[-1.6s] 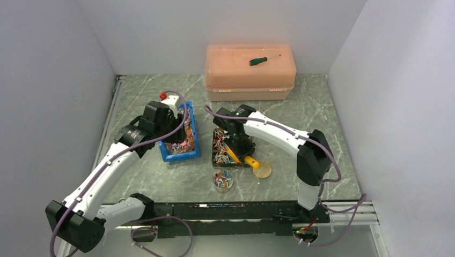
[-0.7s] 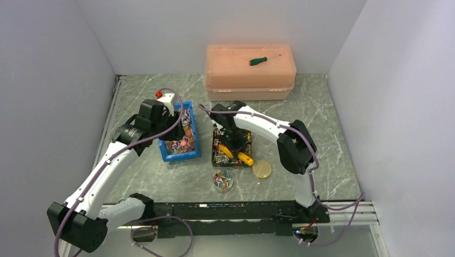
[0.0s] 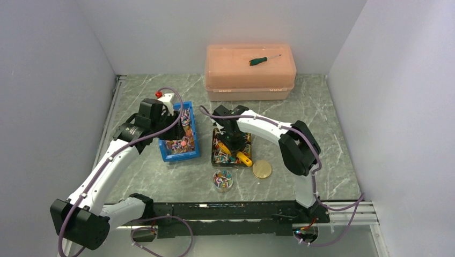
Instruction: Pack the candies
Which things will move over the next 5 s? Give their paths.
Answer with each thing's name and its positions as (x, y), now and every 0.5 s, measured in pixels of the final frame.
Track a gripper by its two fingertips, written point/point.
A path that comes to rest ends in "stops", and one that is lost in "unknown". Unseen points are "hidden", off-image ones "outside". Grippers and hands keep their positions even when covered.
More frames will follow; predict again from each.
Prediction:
orange plastic scoop: (234, 151) (238, 152) (240, 153) (239, 159) (239, 175) (242, 188) (246, 195) (244, 193) (244, 190) (245, 186) (248, 171)
robot's right gripper: (235, 157)/(239, 154) (240, 157)/(244, 154) (242, 160)/(246, 157) (241, 167)/(245, 163) (243, 183)/(247, 179) (246, 197)/(250, 193) (252, 204)/(256, 199) (250, 200)/(254, 195) (250, 197)/(254, 192) (248, 194)/(252, 190) (251, 180)/(255, 176)

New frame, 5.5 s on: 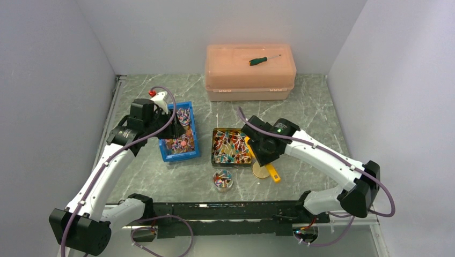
orange plastic scoop: (261, 156) (274, 145) (286, 137) (293, 135) stops
robot's right gripper: (262, 164)/(267, 162) (273, 148)/(278, 147) (282, 138)/(287, 139) (288, 139)/(292, 141) (289, 142)/(294, 144) (289, 141)/(296, 144) (289, 133)/(302, 139) (285, 128)/(303, 136) (272, 142)/(291, 147) (258, 158)/(277, 160) (254, 172)/(275, 171)

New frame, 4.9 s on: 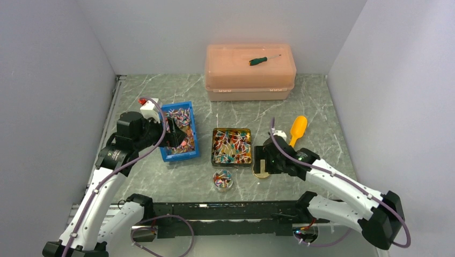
round gold lid: (262, 169) (262, 169) (262, 169) (262, 169) (262, 169) (262, 169) (263, 170) (262, 173) (246, 170) (228, 173) (227, 176)
robot's left gripper: (168, 132)/(186, 134) (168, 135)/(186, 137) (168, 135)/(187, 137) (169, 135)/(186, 137) (168, 135)/(186, 137) (168, 135)/(186, 136) (168, 135)/(186, 136) (169, 136)/(186, 138) (171, 141)/(188, 141) (167, 151)/(184, 148) (166, 159)/(183, 154)
robot's right gripper: (255, 168)/(275, 168) (253, 173)/(274, 172) (250, 173)/(270, 171) (251, 171)/(272, 169) (252, 168)/(272, 166) (251, 167)/(270, 166) (253, 167)/(271, 166) (252, 172)/(270, 170) (237, 171)/(255, 164) (222, 175)/(239, 164) (217, 179)/(233, 167)

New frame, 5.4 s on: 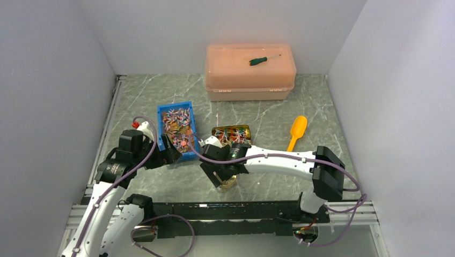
robot's left gripper: (164, 160)/(181, 155) (163, 160)/(181, 155) (163, 160)/(181, 155) (163, 160)/(181, 155) (163, 160)/(181, 155) (163, 161)/(180, 156) (163, 162)/(181, 156) (164, 162)/(182, 157) (165, 163)/(182, 159) (178, 170)/(196, 170) (190, 187)/(211, 193)
robot's right gripper: (217, 181)/(232, 169) (214, 181)/(229, 169) (214, 183)/(229, 171) (214, 183)/(229, 172) (213, 183)/(229, 172) (213, 182)/(230, 173) (212, 182)/(231, 173) (216, 183)/(235, 173) (218, 181)/(237, 170) (225, 179)/(245, 168) (233, 174)/(254, 166)

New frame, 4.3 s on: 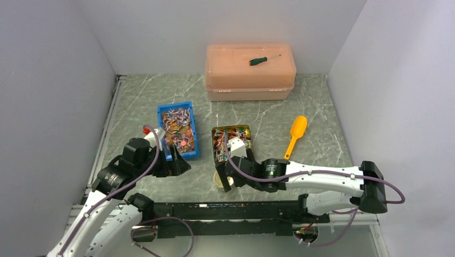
robot's left gripper: (173, 167)/(190, 166) (188, 182)/(208, 187) (196, 190)/(217, 197) (205, 186)/(221, 198) (213, 183)/(227, 197) (216, 180)/(230, 194) (219, 176)/(233, 191) (220, 173)/(234, 187) (223, 175)/(235, 189) (227, 179)/(236, 194) (227, 179)/(236, 194)
robot's right gripper: (222, 180)/(242, 169) (231, 175)/(251, 166) (237, 175)/(257, 167) (238, 177)/(259, 169) (238, 177)/(258, 170) (239, 178)/(259, 171) (239, 179)/(259, 172) (238, 180)/(259, 173) (239, 173)/(253, 170) (234, 169)/(240, 168) (235, 172)/(237, 172)

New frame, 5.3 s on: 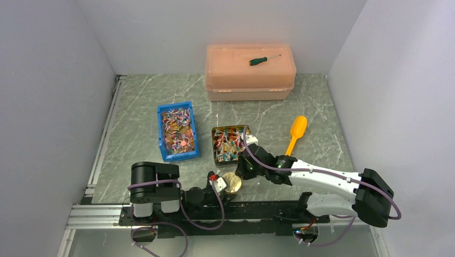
robot's right gripper: (236, 173)/(237, 173) (239, 175)/(240, 175) (239, 188)/(240, 188) (241, 187)/(244, 186) (244, 170)/(247, 170) (241, 165)/(244, 164) (237, 166)/(239, 165) (237, 169)/(239, 168) (239, 171)/(240, 170) (241, 177)/(242, 177) (239, 201)/(240, 200)

